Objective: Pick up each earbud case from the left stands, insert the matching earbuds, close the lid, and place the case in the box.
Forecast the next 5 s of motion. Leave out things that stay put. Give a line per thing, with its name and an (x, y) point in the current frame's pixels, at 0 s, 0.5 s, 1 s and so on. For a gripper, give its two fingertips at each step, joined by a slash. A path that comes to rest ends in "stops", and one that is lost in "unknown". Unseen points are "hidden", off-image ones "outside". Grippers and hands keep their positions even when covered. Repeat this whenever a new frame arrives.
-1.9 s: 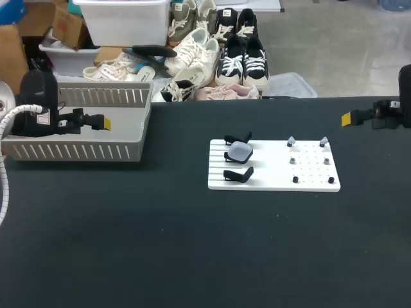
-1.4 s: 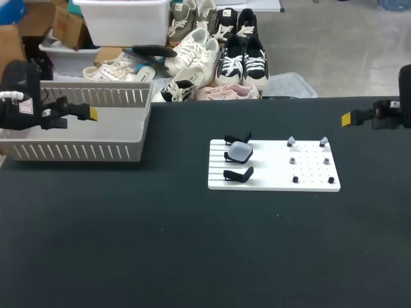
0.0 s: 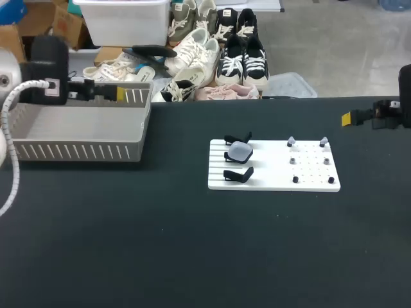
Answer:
robot's left gripper: (92, 92)/(120, 94) (139, 90)/(157, 107) (165, 104)/(172, 129) (192, 114)/(194, 142) (204, 123)/(205, 151) (212, 133)/(211, 161) (220, 137)/(221, 160) (226, 139)/(226, 155) (230, 140)/(231, 159) (234, 144)/(234, 158) (236, 146)/(237, 157)

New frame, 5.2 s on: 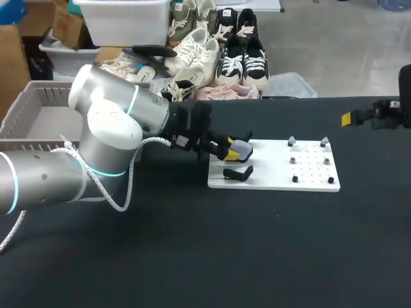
lavender earbud case: (240, 150) (235, 128) (232, 117) (230, 120) (228, 123) (232, 127) (244, 133) (249, 136) (252, 137) (254, 138) (256, 138)
robot's left gripper: (237, 148)/(237, 156) (232, 130)/(233, 136) (230, 115)/(230, 122) (226, 125)/(227, 133) (225, 125)/(227, 133) (227, 125)/(228, 133) (243, 132)/(243, 140) (248, 137)/(248, 146) (250, 136)/(250, 145) (253, 135)/(252, 145) (254, 136)/(254, 145)
robot's right gripper: (344, 122)/(372, 124) (344, 122)/(372, 124) (344, 122)/(372, 124) (344, 122)/(372, 124) (344, 122)/(372, 124) (344, 122)/(372, 124) (344, 122)/(372, 124) (327, 123)/(354, 118) (305, 133)/(330, 120) (293, 140)/(318, 125) (278, 147)/(303, 131)

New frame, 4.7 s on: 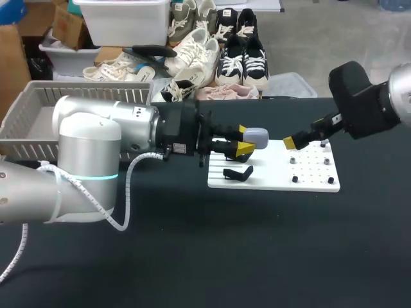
robot's right gripper: (289, 143)/(314, 128) (271, 147)/(296, 131) (262, 146)/(288, 131) (261, 143)/(287, 130) (260, 142)/(287, 129) (260, 134)/(287, 122) (279, 115)/(306, 97) (307, 123)/(341, 105) (312, 135)/(348, 121) (317, 139)/(345, 131) (320, 142)/(338, 138)

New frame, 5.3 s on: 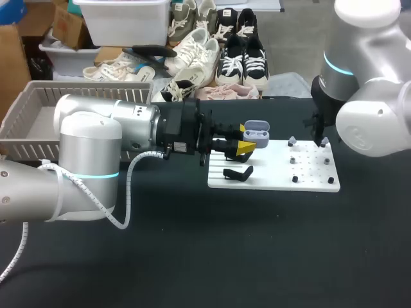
lavender earbud: (324, 141) (324, 141) (324, 141) (324, 141) (326, 141) (326, 137) (324, 126) (323, 128) (322, 130) (322, 133) (325, 136)
robot's right gripper: (320, 143)/(337, 138) (319, 143)/(335, 139) (320, 143)/(334, 139) (321, 143)/(333, 140) (323, 143)/(328, 142) (324, 137)/(329, 135) (321, 127)/(326, 125) (318, 132)/(324, 129) (318, 132)/(324, 129) (322, 132)/(329, 130) (327, 143)/(334, 143)

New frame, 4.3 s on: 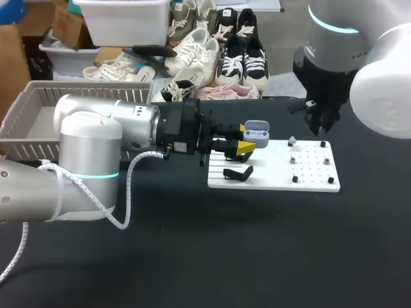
lavender earbud: (321, 132) (324, 135) (327, 139) (324, 136) (311, 122) (286, 121) (270, 125) (261, 128) stops
robot's right gripper: (316, 131)/(322, 129) (328, 138)/(335, 137) (325, 141)/(333, 141) (323, 141)/(330, 141) (312, 123)/(320, 124) (283, 121)/(290, 122) (268, 125)/(275, 127) (261, 127)/(268, 128) (258, 127)/(265, 128) (259, 129)/(266, 130) (259, 131)/(266, 131)

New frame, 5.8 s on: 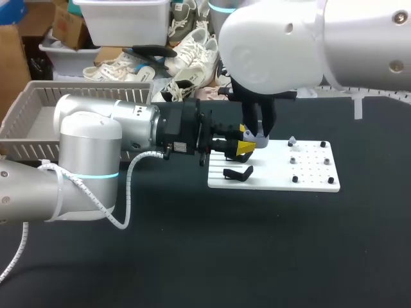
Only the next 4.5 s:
robot's right gripper: (259, 134)/(266, 135) (254, 125)/(271, 128) (286, 97)/(307, 100) (315, 101)/(334, 107) (303, 115)/(324, 122) (294, 128)/(313, 136) (292, 138)/(309, 146) (287, 137)/(303, 145) stops

